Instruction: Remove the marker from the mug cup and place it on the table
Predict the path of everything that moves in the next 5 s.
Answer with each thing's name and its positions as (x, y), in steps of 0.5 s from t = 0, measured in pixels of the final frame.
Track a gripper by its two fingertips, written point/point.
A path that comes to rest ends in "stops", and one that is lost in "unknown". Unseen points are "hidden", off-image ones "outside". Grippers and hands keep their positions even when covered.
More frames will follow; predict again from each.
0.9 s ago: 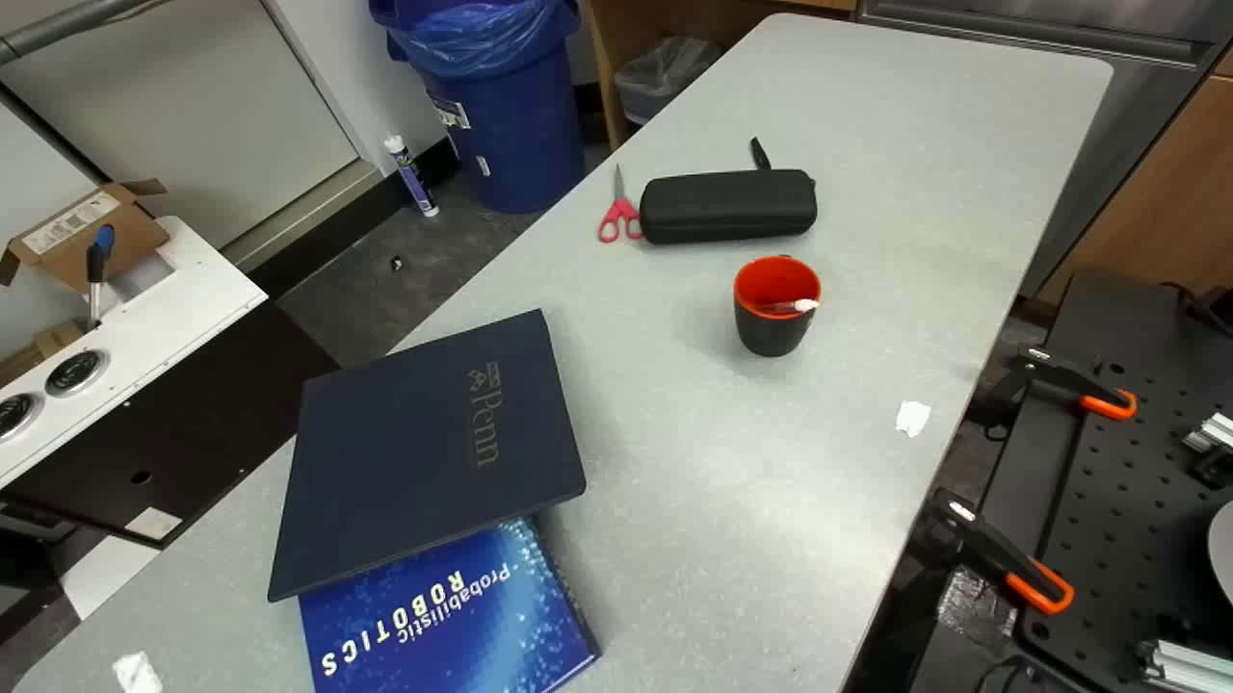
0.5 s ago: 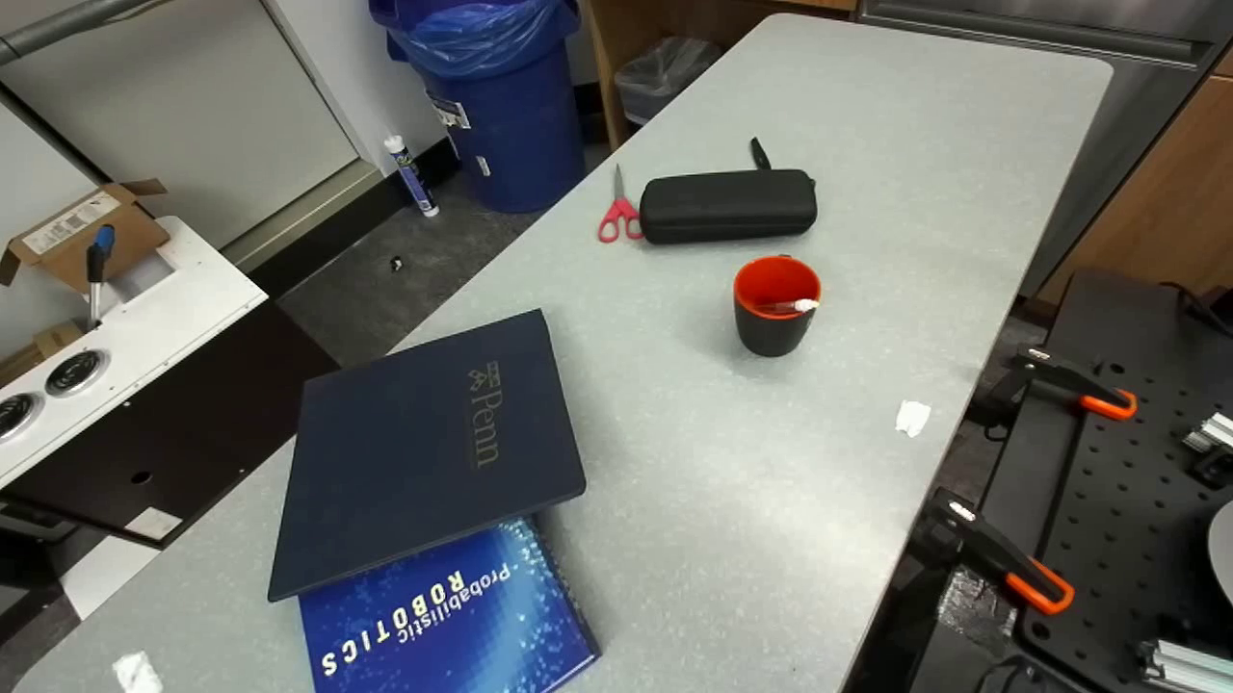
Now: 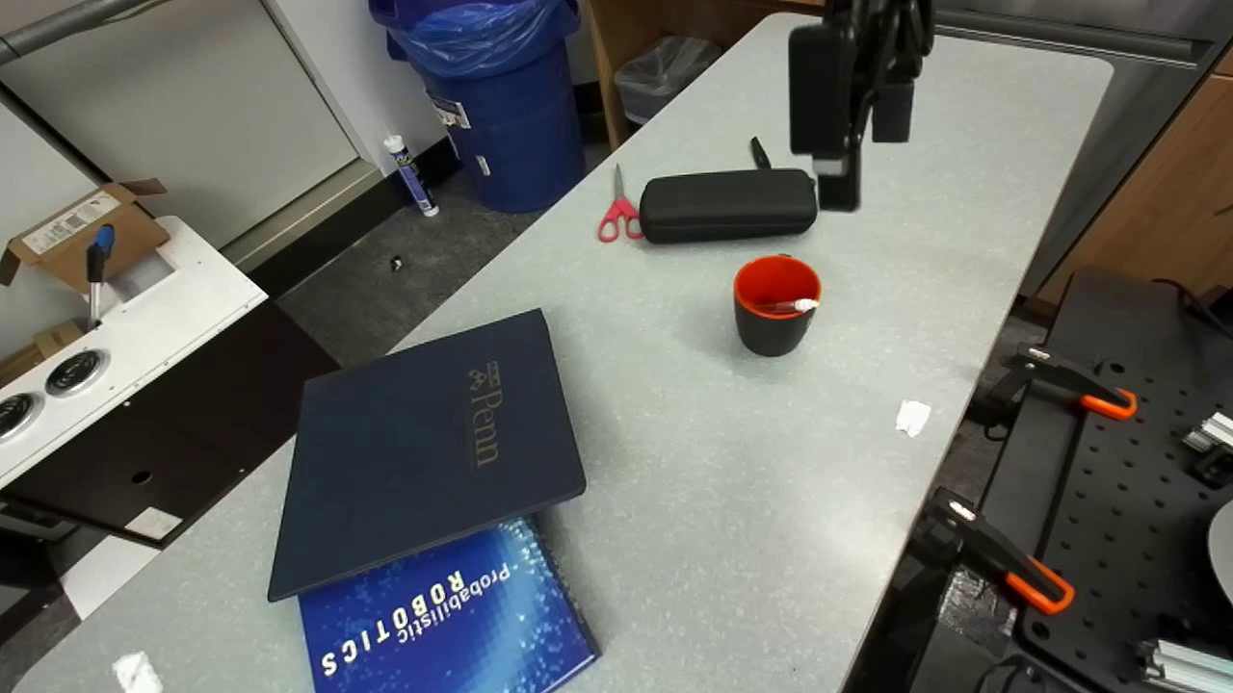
gray marker with white cap: (782, 308) (782, 308) (782, 308) (782, 308) (779, 310) (771, 315) (776, 314) (770, 309) (718, 326) (679, 350) (676, 366)
gripper: (889, 136)/(841, 198) (908, 165)/(864, 228) (887, 197)/(837, 257) (854, 254)/(801, 308) (829, 279)/(778, 328) (821, 311)/(799, 332) (819, 314)/(812, 321) (832, 302)/(827, 312) (779, 333)/(775, 344) (728, 348)/(724, 357) (702, 364)/(691, 387)

